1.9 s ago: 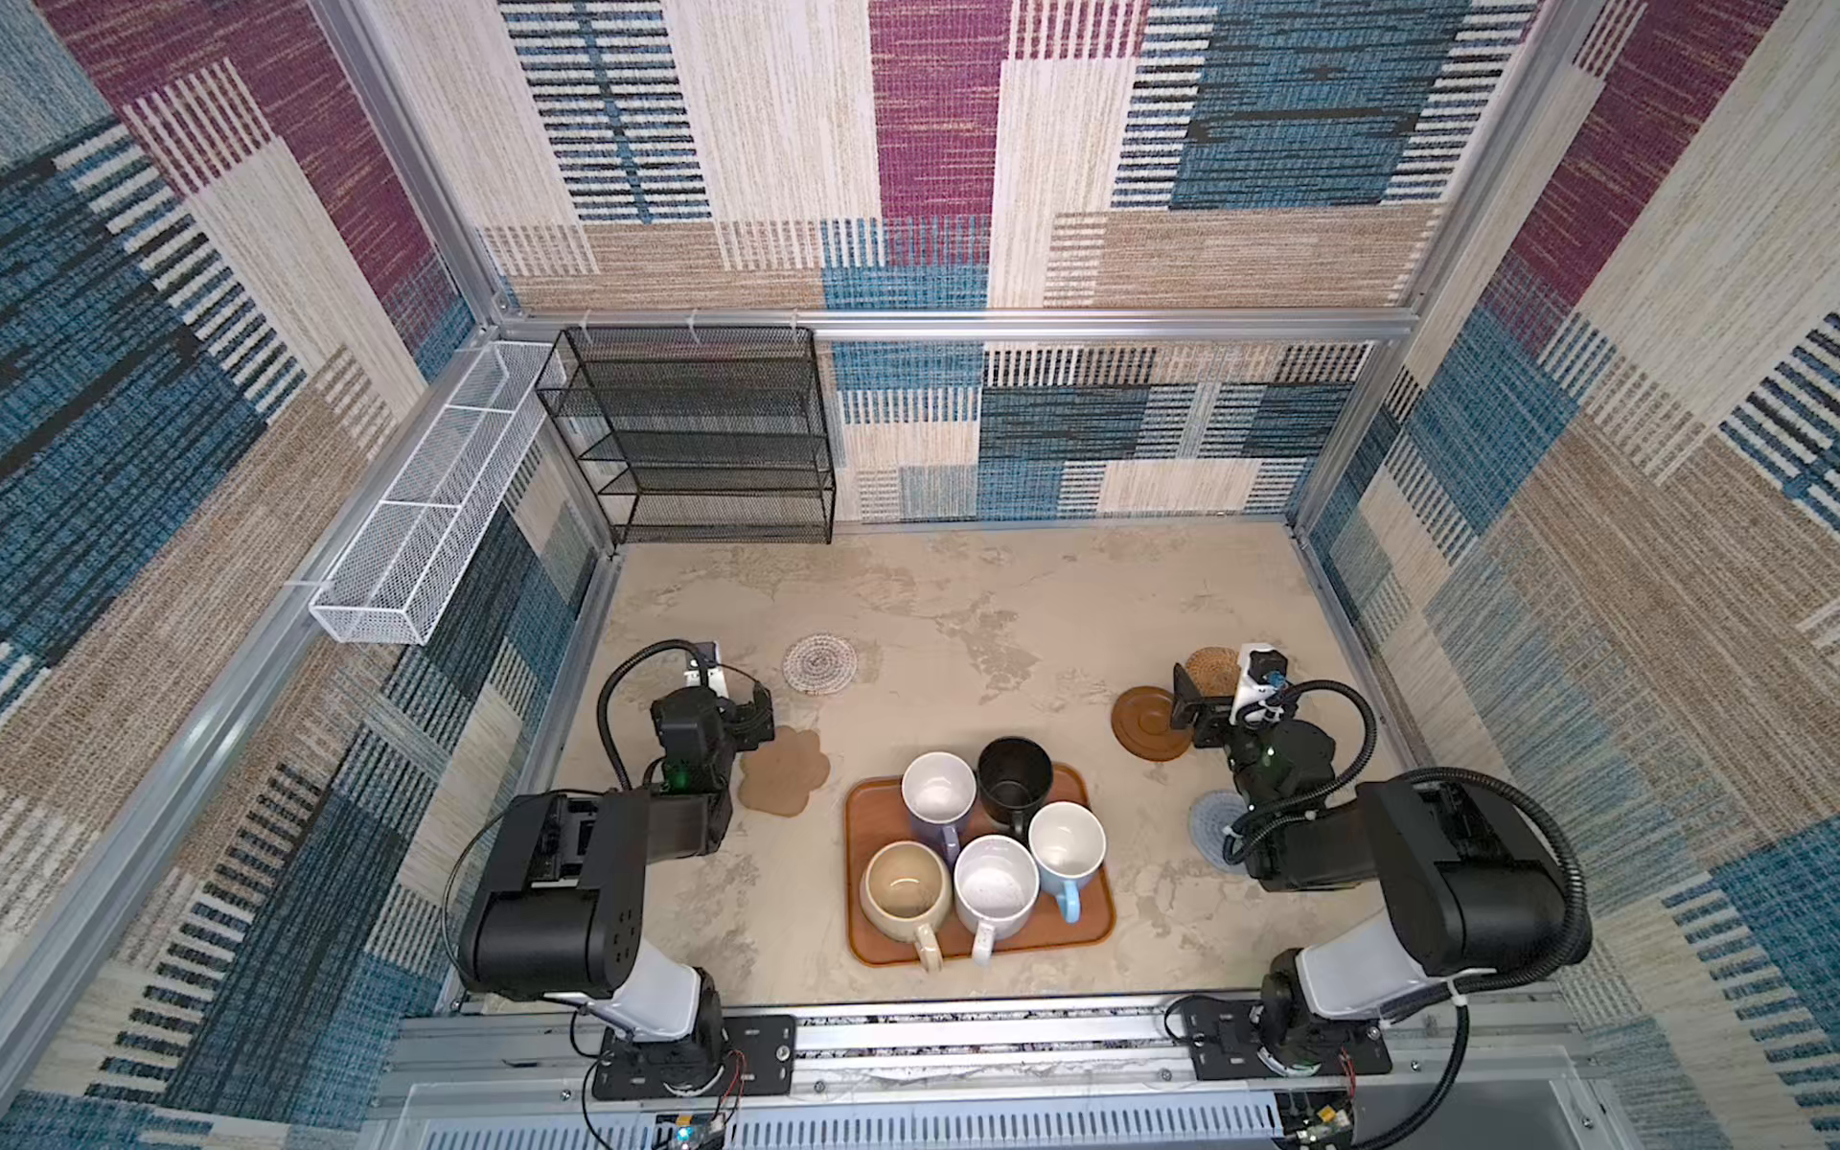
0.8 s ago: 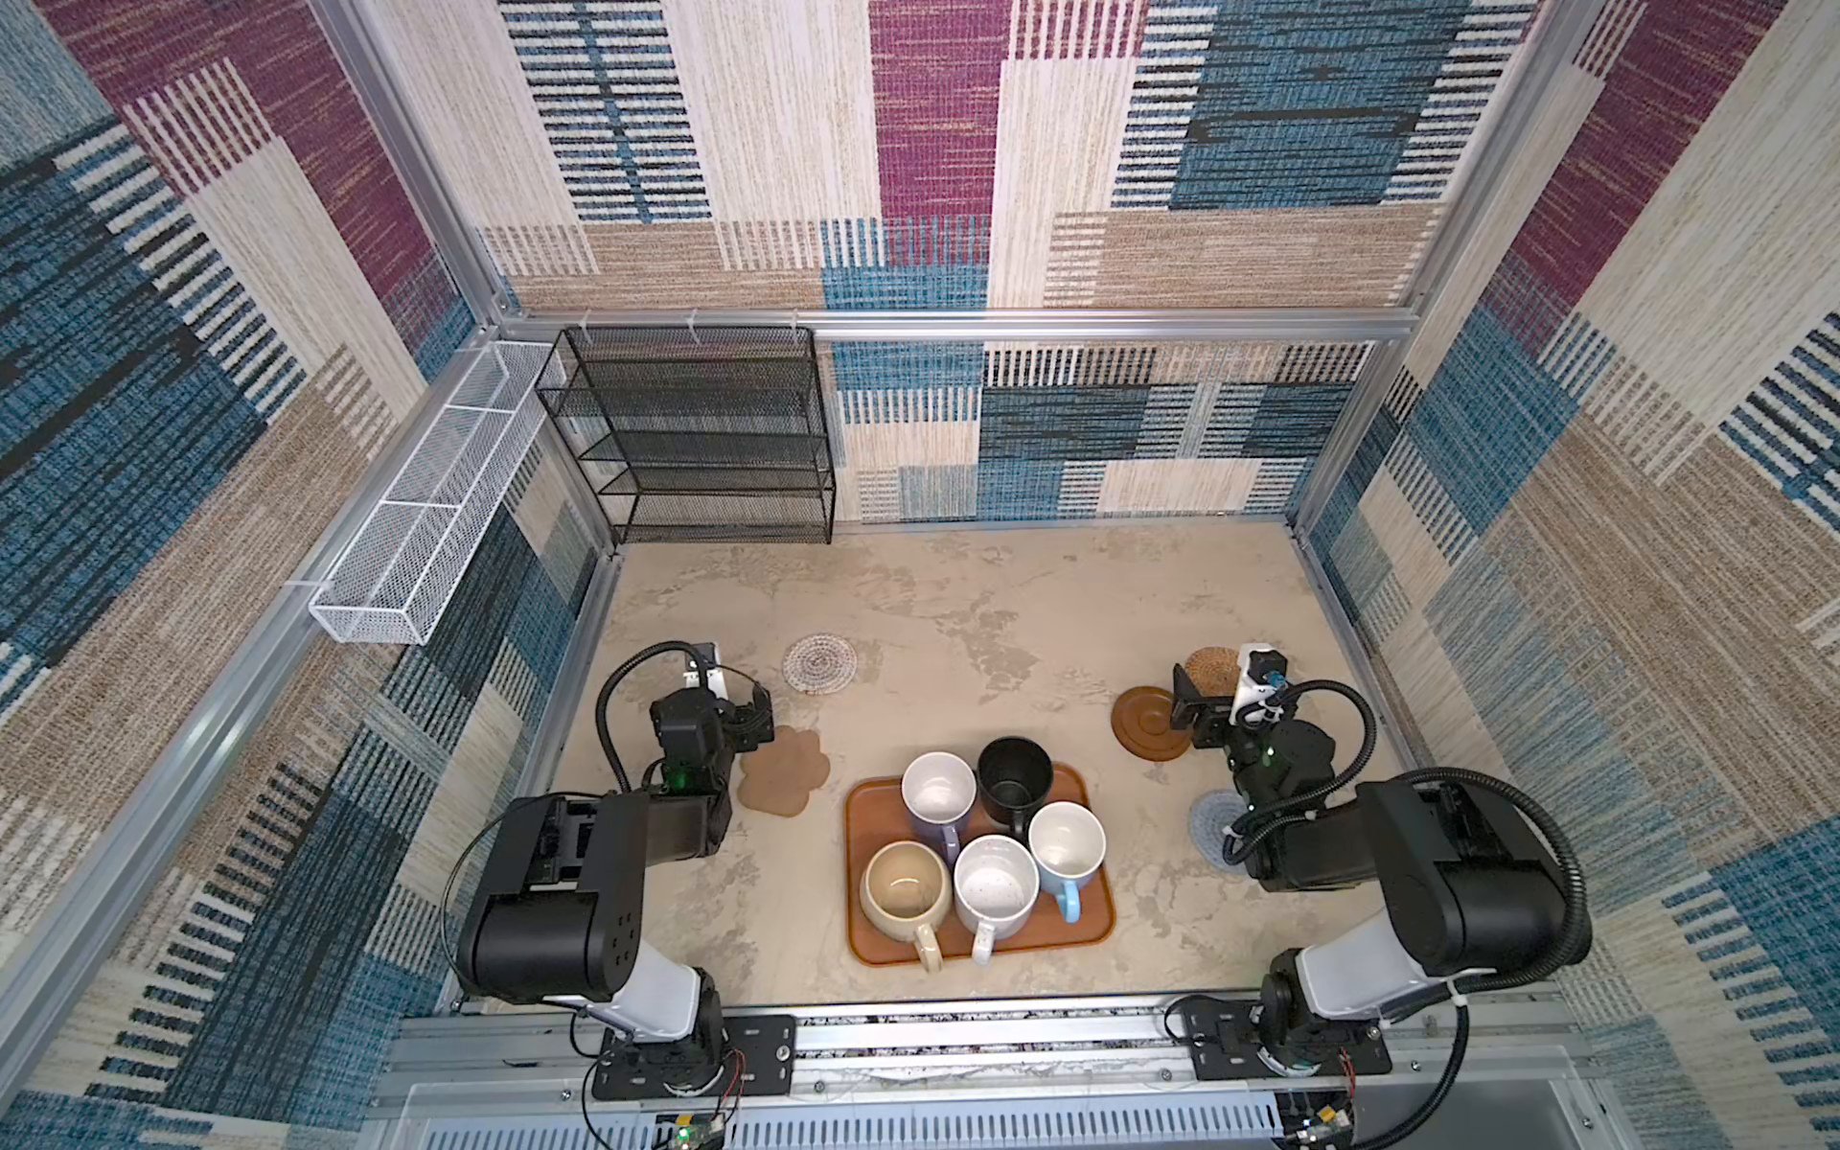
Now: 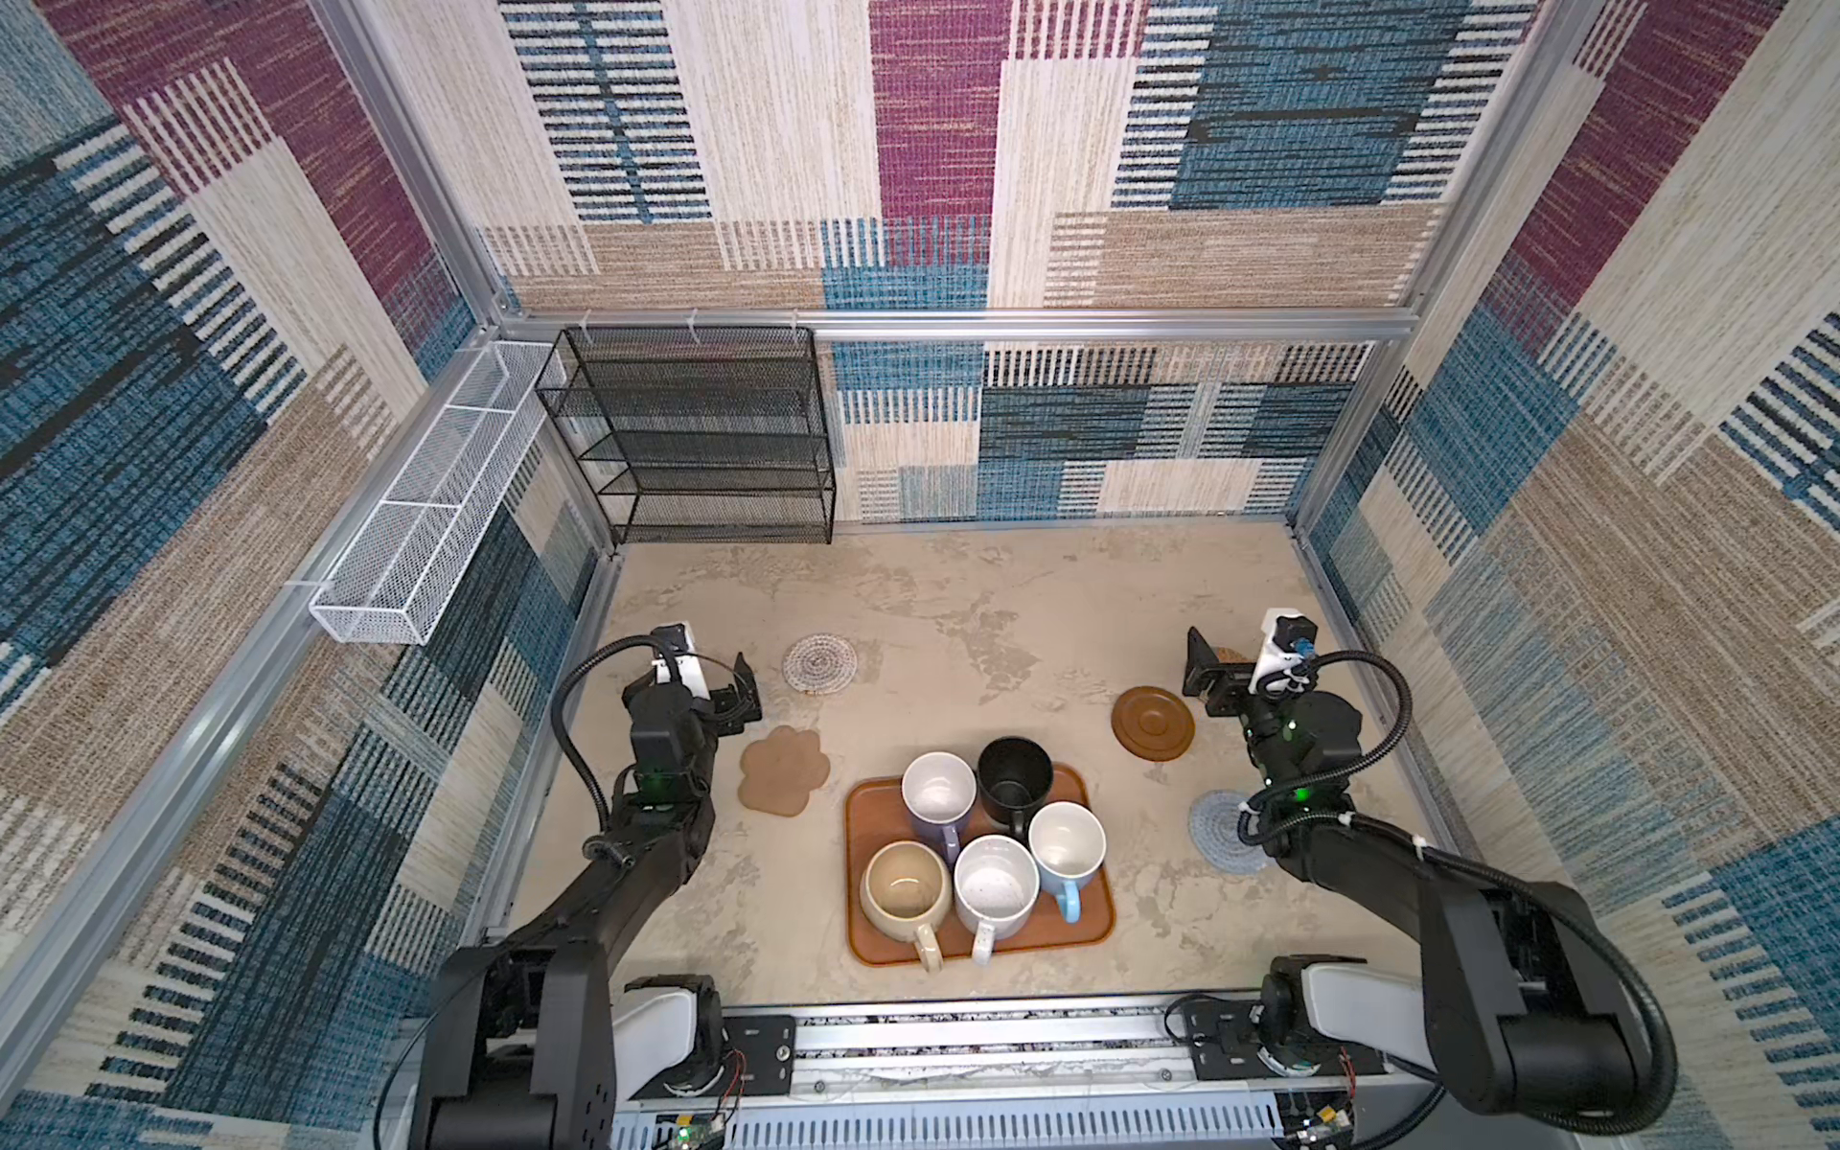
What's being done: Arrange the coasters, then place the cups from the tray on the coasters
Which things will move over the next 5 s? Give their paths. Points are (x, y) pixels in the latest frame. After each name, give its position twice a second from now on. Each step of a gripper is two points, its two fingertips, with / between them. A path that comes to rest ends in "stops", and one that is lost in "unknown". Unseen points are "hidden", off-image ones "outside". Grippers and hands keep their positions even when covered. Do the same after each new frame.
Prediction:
robot's left gripper: (662, 670)/(739, 659) (691, 675)/(760, 654) (751, 676)/(815, 660) (768, 663)/(822, 652) (774, 667)/(818, 660) (770, 677)/(807, 670) (756, 683)/(802, 673) (746, 712)/(802, 694) (747, 791)/(803, 768) stops
robot's right gripper: (1193, 631)/(1269, 630) (1175, 613)/(1240, 614) (1072, 630)/(1131, 617) (1004, 648)/(1060, 627) (970, 661)/(1022, 634) (955, 671)/(1005, 643) (952, 668)/(1002, 639) (961, 667)/(1016, 636) (964, 695)/(1017, 664) stops

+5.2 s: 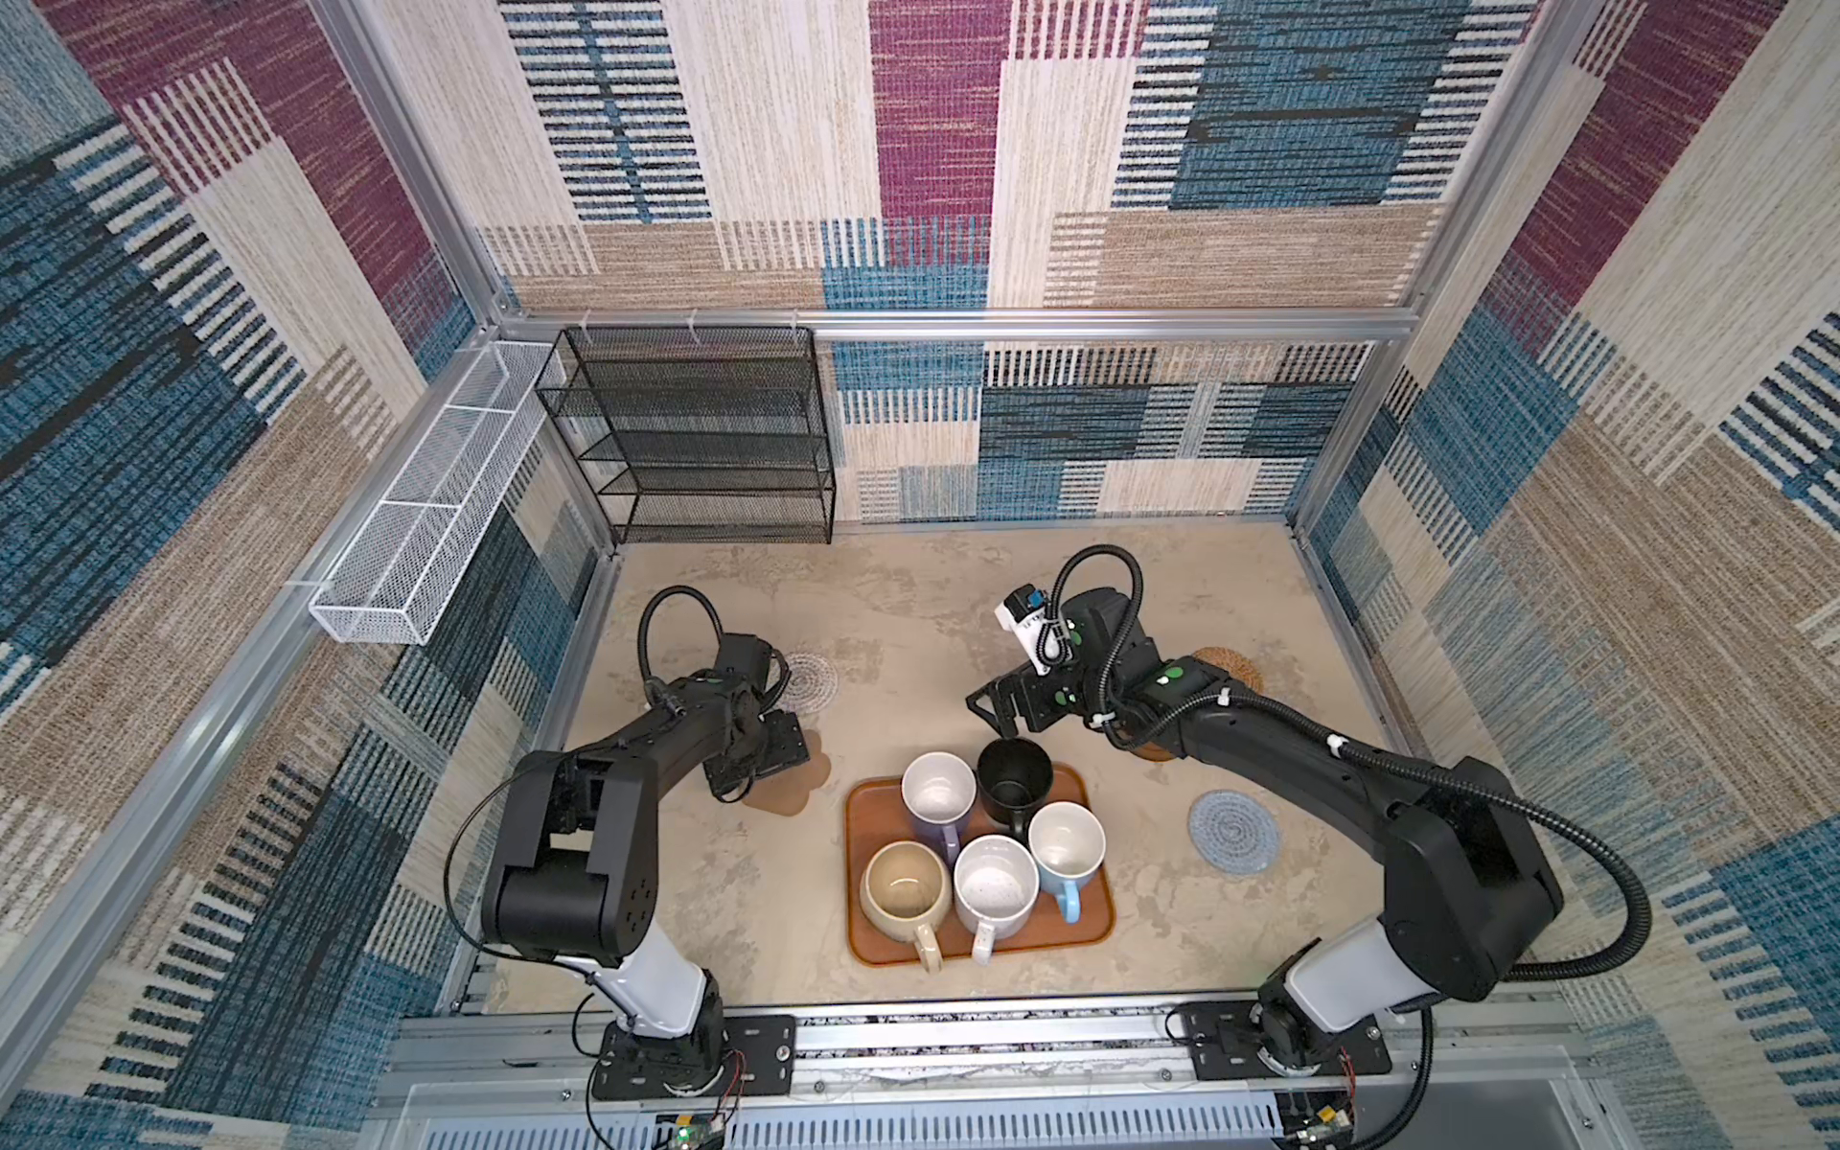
paw-shaped cork coaster: (785, 770) (819, 753) (861, 732) (888, 722) (889, 724) (891, 722) (891, 711) (891, 686) stops
robot's left gripper: (745, 780)/(800, 759) (784, 761)/(830, 744) (828, 728)/(866, 710) (854, 709)/(892, 687) (856, 713)/(889, 708) (882, 719)/(914, 721) (880, 715)/(908, 713) (878, 683)/(904, 672) (873, 684)/(896, 672) (881, 728)/(901, 718) (902, 723)/(923, 712)
robot's right gripper: (968, 702)/(1021, 672) (968, 704)/(1020, 673) (969, 703)/(1022, 672) (972, 704)/(1025, 674) (972, 704)/(1026, 673) (977, 705)/(1032, 674) (980, 701)/(1036, 671) (981, 701)/(1038, 670) (982, 699)/(1040, 668) (988, 691)/(1046, 664) (1011, 678)/(1071, 656)

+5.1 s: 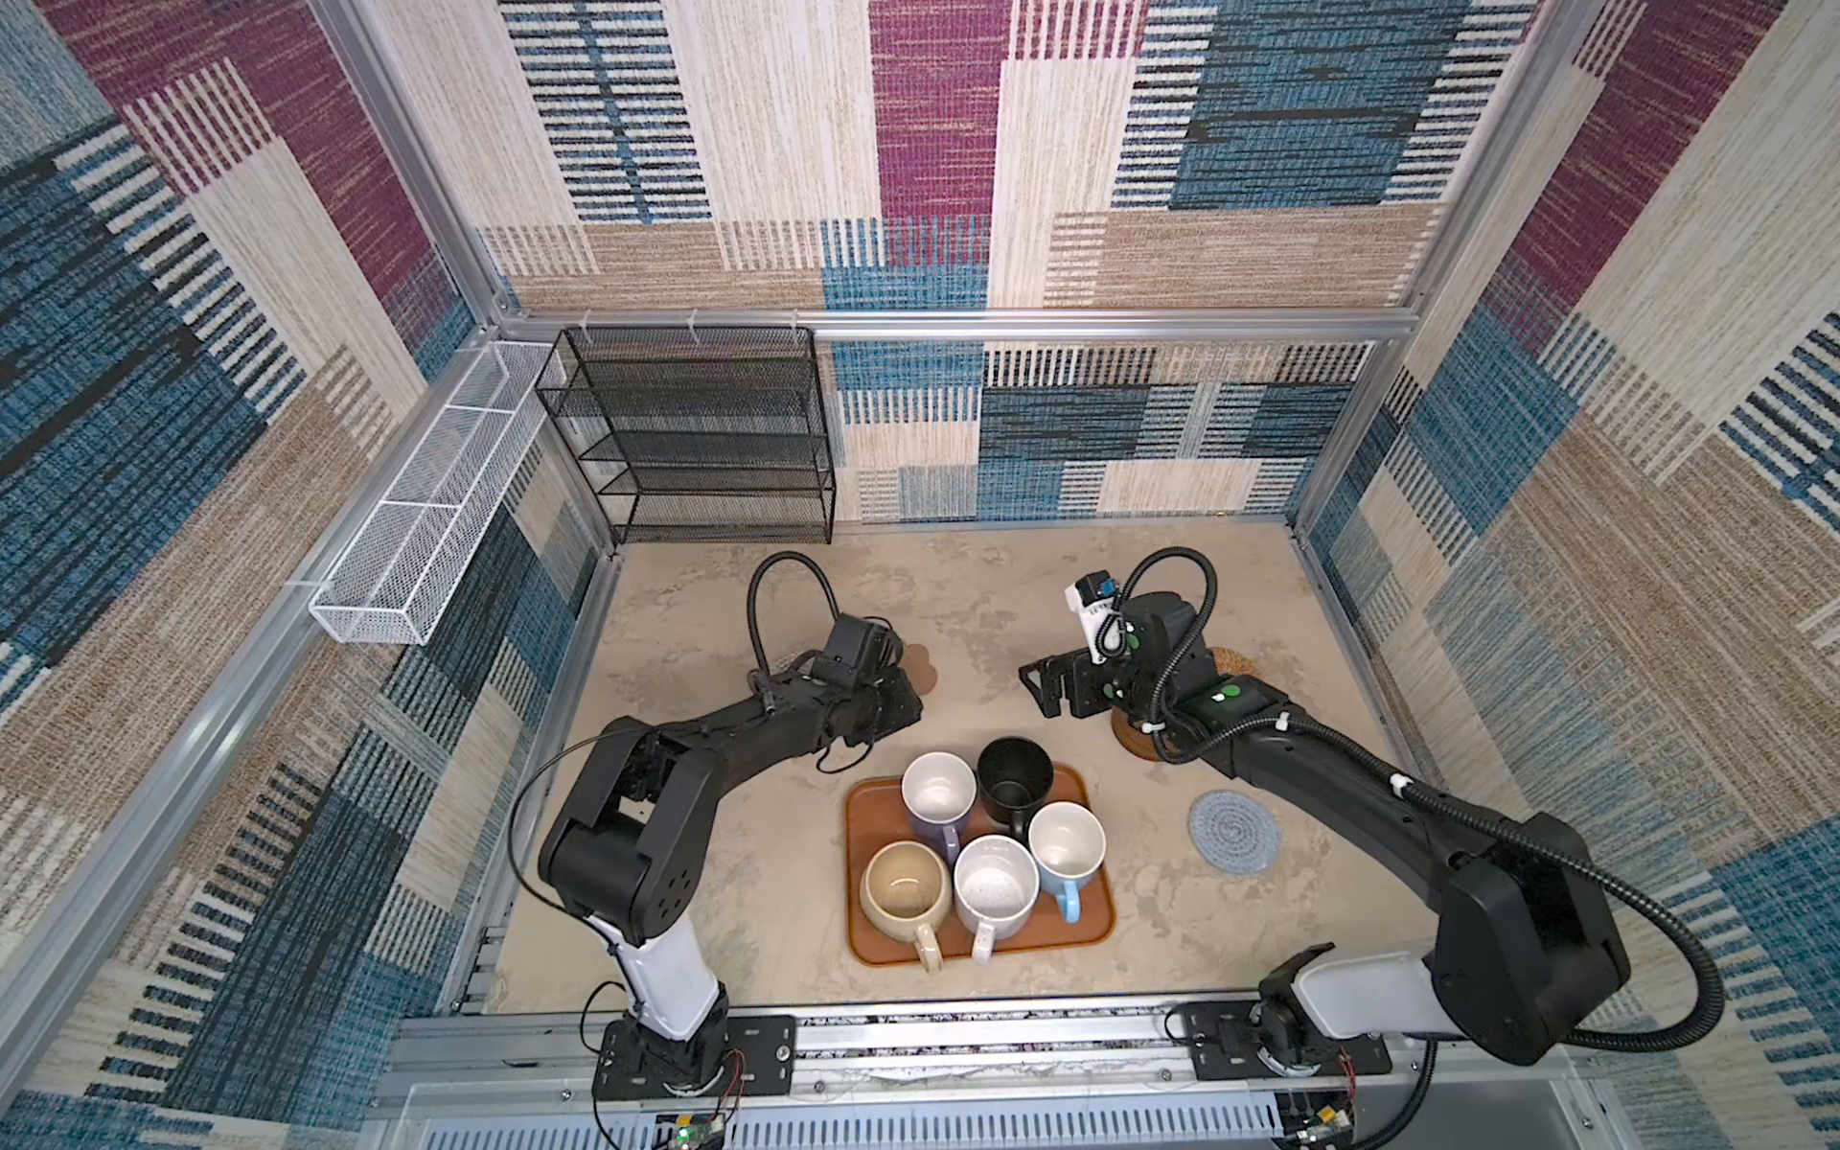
round brown wooden coaster: (1153, 722) (1153, 722) (1153, 722) (1153, 722) (1145, 720) (1094, 704) (1029, 683) (988, 673) stops
robot's left gripper: (898, 716)/(922, 705) (856, 681)/(912, 660) (910, 671)/(966, 661) (956, 677)/(1009, 673) (947, 678)/(1004, 676) (934, 678)/(991, 674) (895, 685)/(953, 676) (890, 690)/(947, 679) (890, 689)/(948, 678) (894, 681)/(950, 670) (972, 710)/(1029, 716)
robot's right gripper: (1022, 672)/(1083, 655) (1081, 664)/(1146, 669) (1097, 693)/(1152, 701) (1106, 717)/(1151, 723) (1100, 716)/(1132, 720) (1051, 695)/(1080, 696) (987, 674)/(1014, 673) (947, 669)/(973, 667) (942, 662)/(969, 660) (945, 629)/(1000, 620) (1064, 682)/(1137, 680)

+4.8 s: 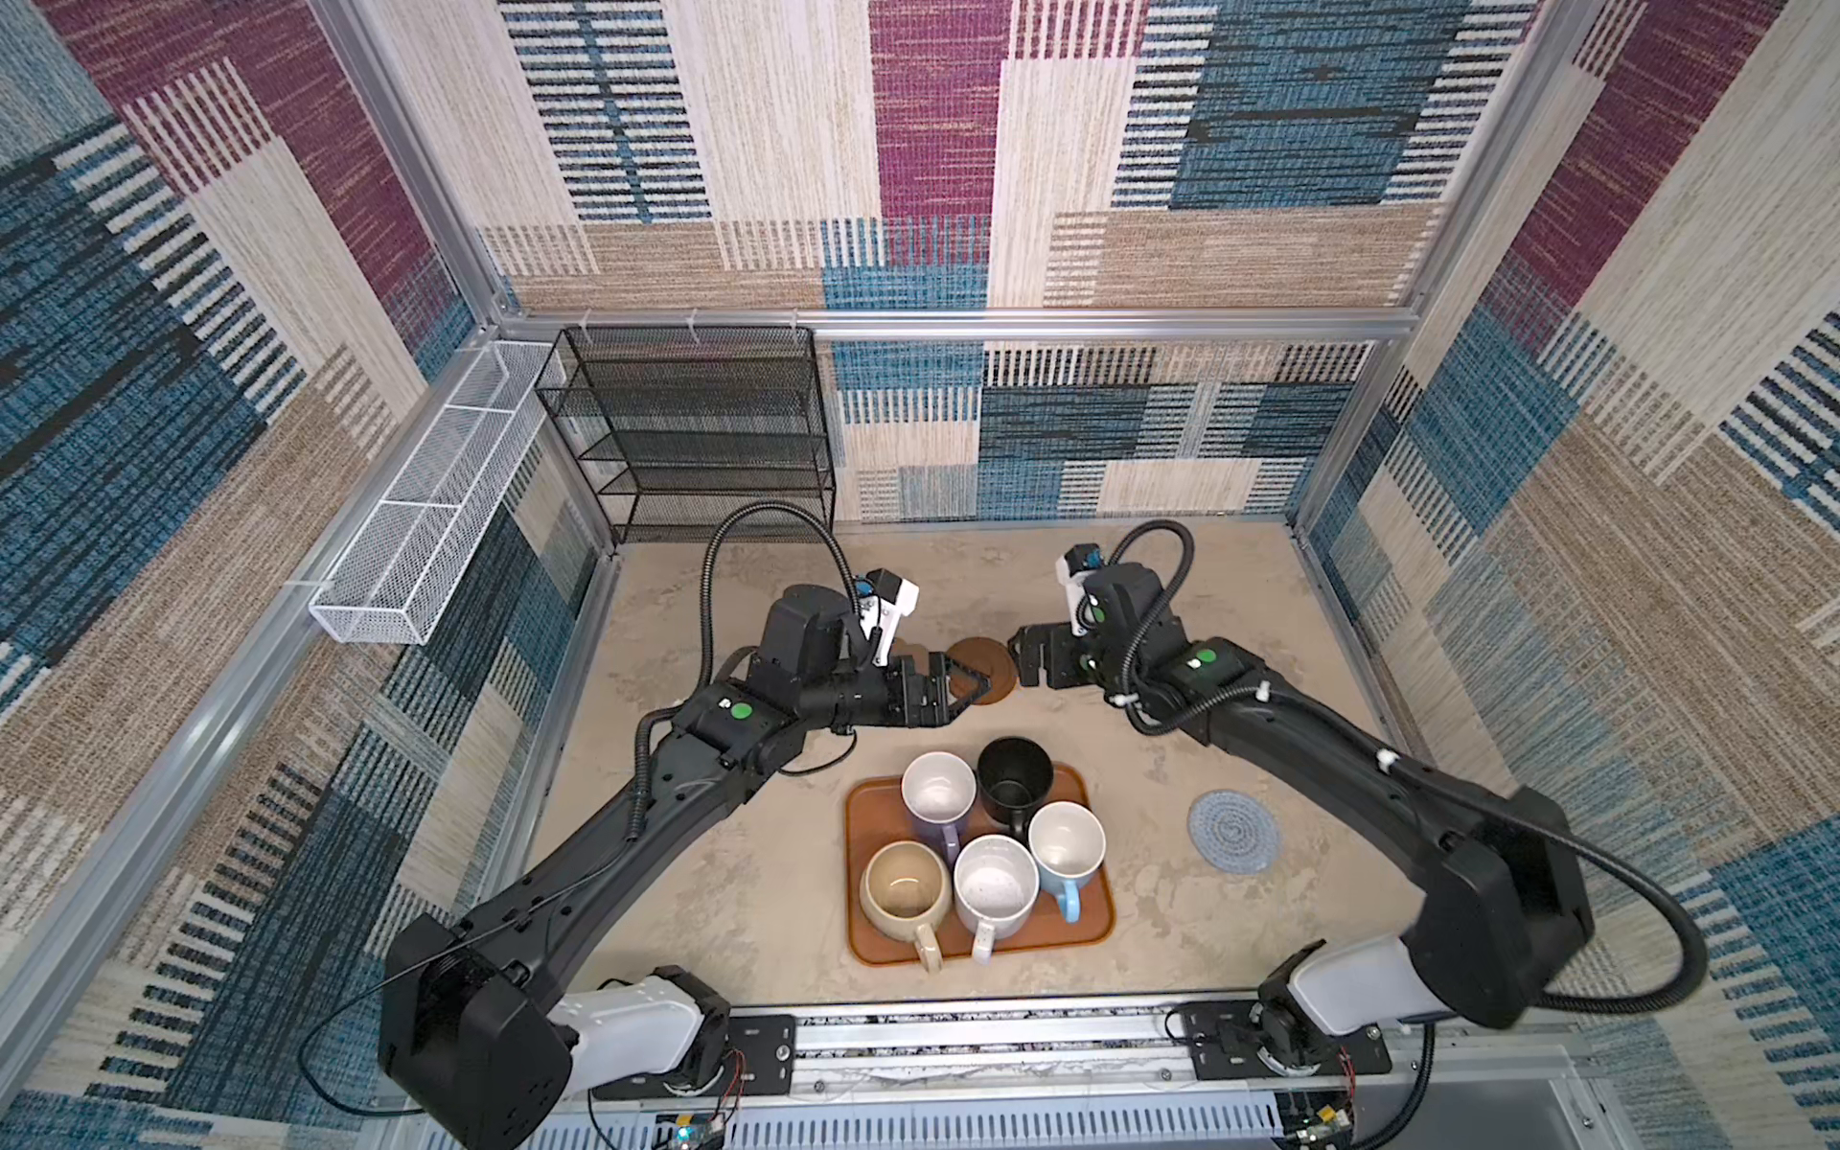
blue-grey woven coaster: (1233, 831) (1233, 831) (1233, 831) (1231, 829) (1217, 817) (1163, 776) (1113, 704) (1068, 672) stops
robot's left gripper: (933, 686)/(989, 685) (1033, 748)/(1091, 763) (1067, 743)/(1130, 763) (1054, 735)/(1115, 754) (1031, 742)/(1090, 758) (992, 717)/(1052, 724) (968, 704)/(1028, 703) (971, 695)/(1030, 691) (968, 692)/(1028, 686) (961, 686)/(1020, 681) (989, 709)/(1046, 710)
robot's right gripper: (1010, 646)/(1079, 637) (1135, 723)/(1200, 740) (1146, 784)/(1211, 810) (1166, 800)/(1210, 821) (1168, 795)/(1185, 803) (1135, 758)/(1144, 762) (1087, 690)/(1094, 692) (1036, 656)/(1041, 657) (1033, 641)/(1039, 642) (1038, 600)/(1075, 603) (1107, 600)/(1176, 613)

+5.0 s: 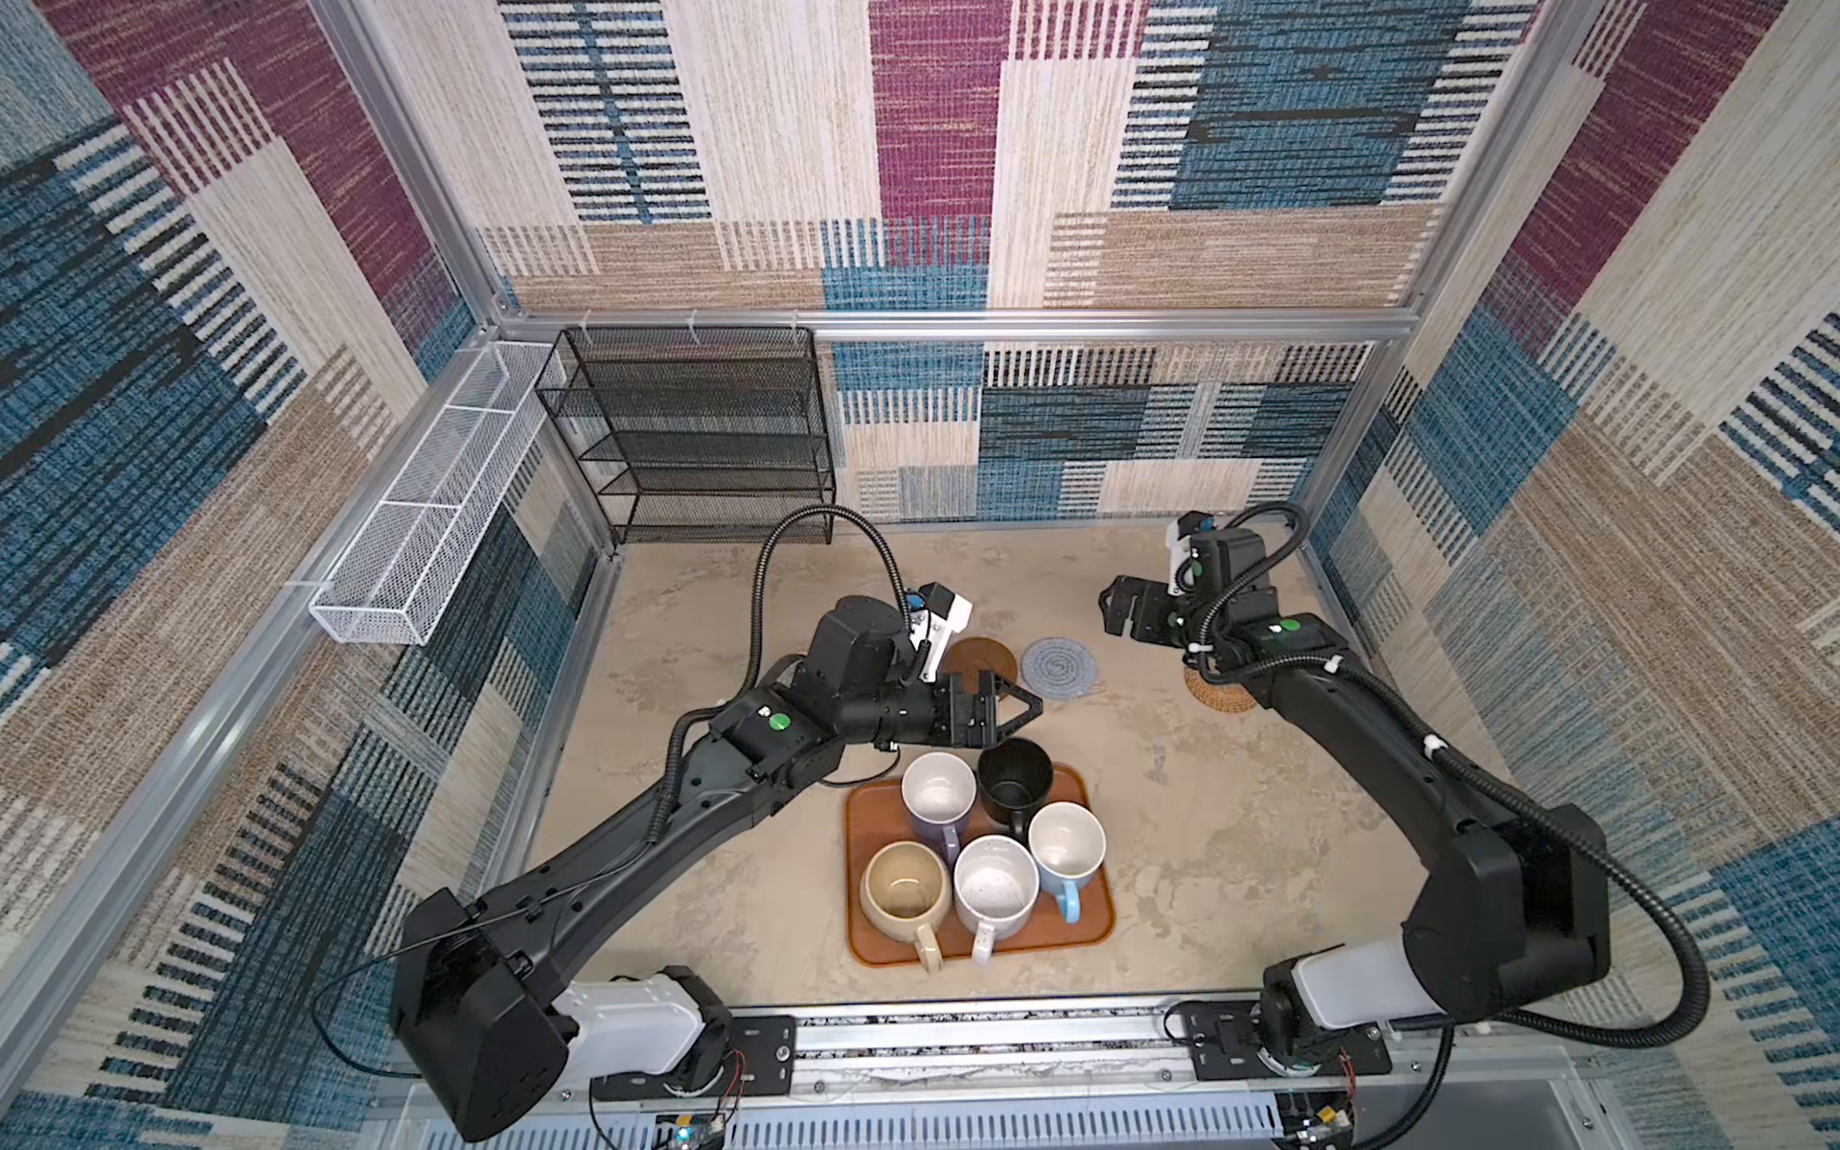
tan rattan coaster: (1222, 678) (1222, 678) (1222, 678) (1222, 678) (1208, 675) (1170, 673) (1141, 670) stops
robot's left gripper: (984, 708)/(1041, 707) (1053, 709)/(1111, 715) (1068, 688)/(1133, 695) (1064, 684)/(1129, 690) (1044, 685)/(1108, 688) (1015, 687)/(1076, 688) (997, 698)/(1059, 698) (970, 695)/(1035, 695) (910, 731)/(982, 731) (888, 783)/(964, 772) (880, 796)/(953, 784)
robot's right gripper: (1101, 598)/(1169, 611) (1165, 624)/(1232, 643) (1196, 641)/(1257, 666) (1203, 652)/(1245, 671) (1204, 663)/(1231, 674) (1157, 664)/(1184, 671) (1125, 661)/(1152, 668) (1121, 616)/(1178, 630) (1144, 622)/(1210, 636) (1102, 707)/(1137, 694) (1099, 712)/(1135, 702)

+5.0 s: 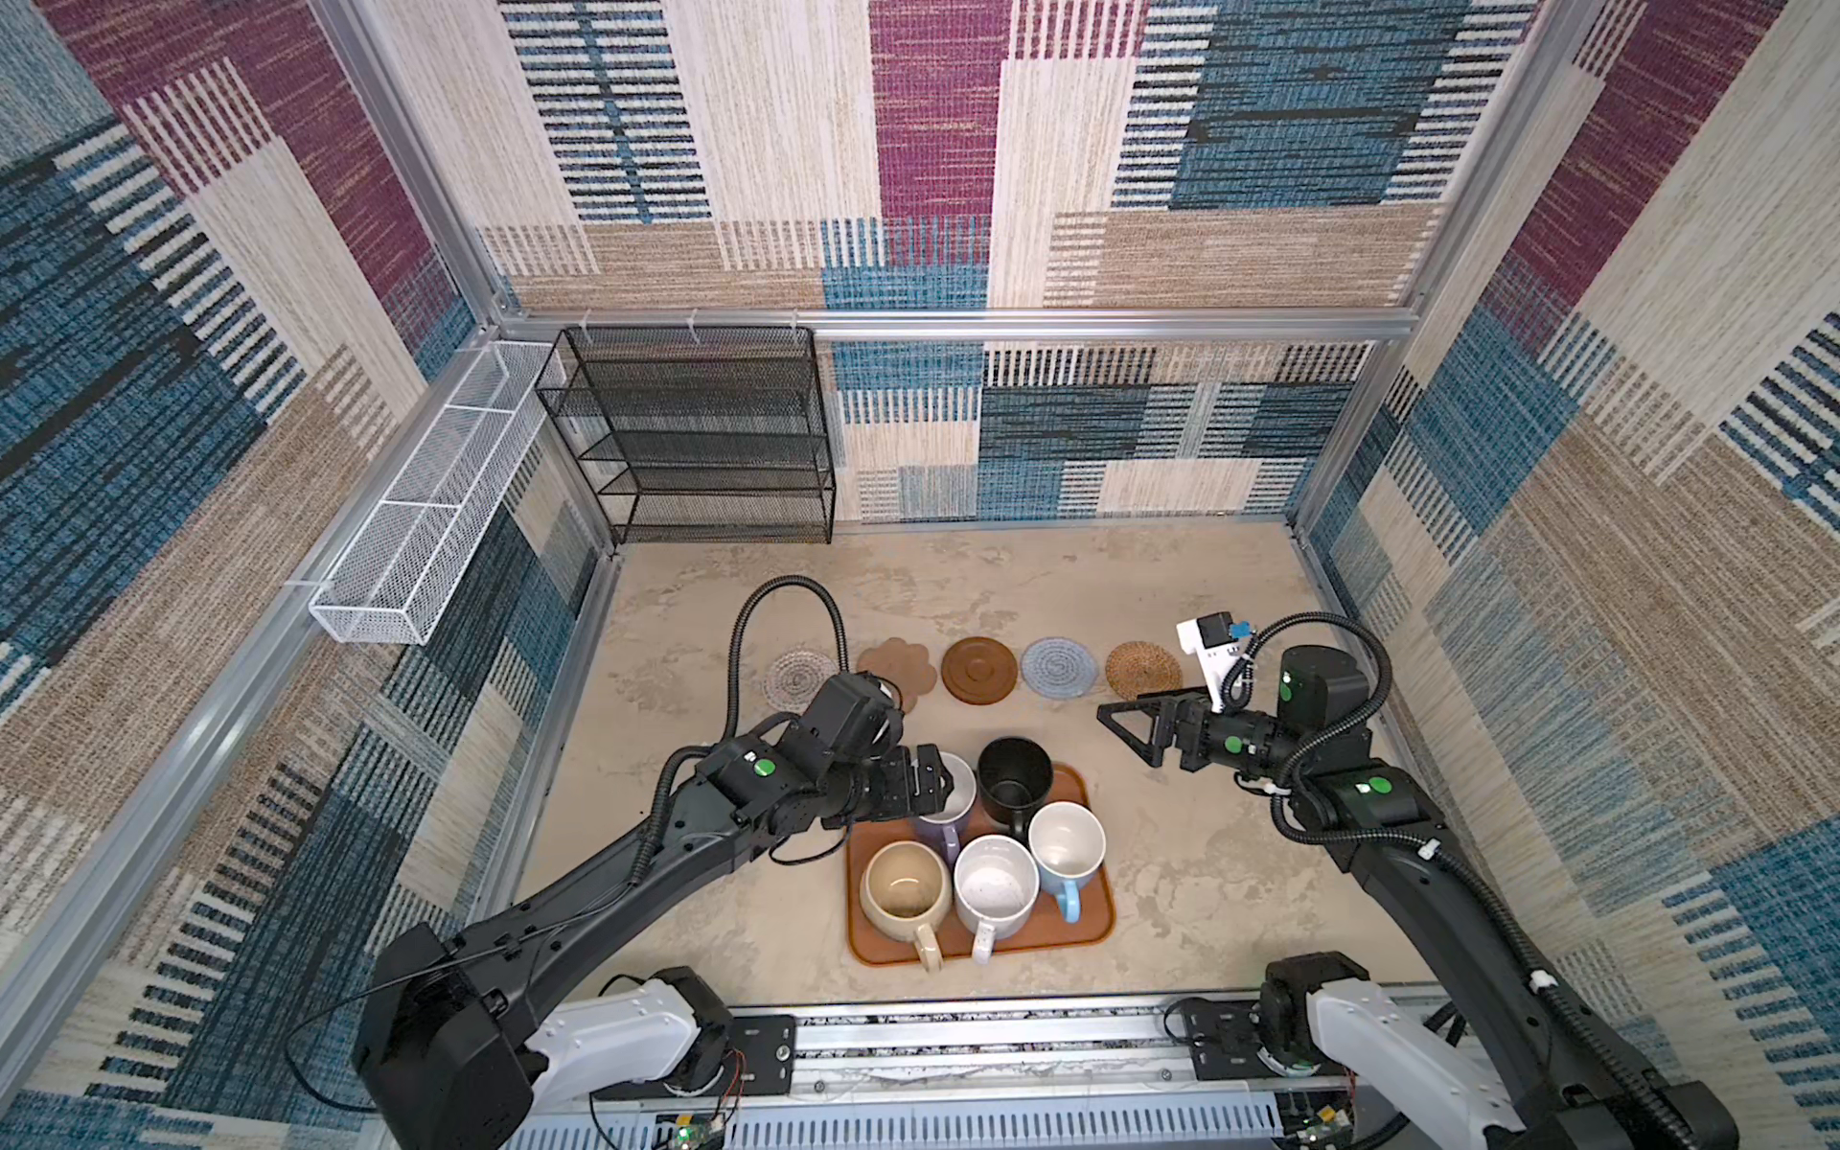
purple mug with white interior: (940, 799) (940, 799) (940, 799) (940, 799) hidden hidden hidden (900, 699) (837, 668) (794, 661) hidden
robot's left gripper: (880, 798)/(953, 785) (906, 803)/(963, 790) (917, 825)/(967, 813) (925, 833)/(964, 823) (935, 836)/(956, 830) (939, 833)/(950, 830) (933, 819)/(944, 817) (904, 747)/(915, 746) (828, 715)/(839, 714) (790, 684)/(800, 683) (790, 684)/(799, 683)
robot's right gripper: (1099, 713)/(1135, 703) (1087, 722)/(1123, 716) (1086, 723)/(1124, 721) (1088, 720)/(1129, 720) (1089, 720)/(1131, 720) (1088, 722)/(1126, 719) (1088, 717)/(1122, 705) (1007, 705)/(1047, 684) (917, 678)/(963, 657) (876, 656)/(925, 643) (870, 658)/(921, 646)

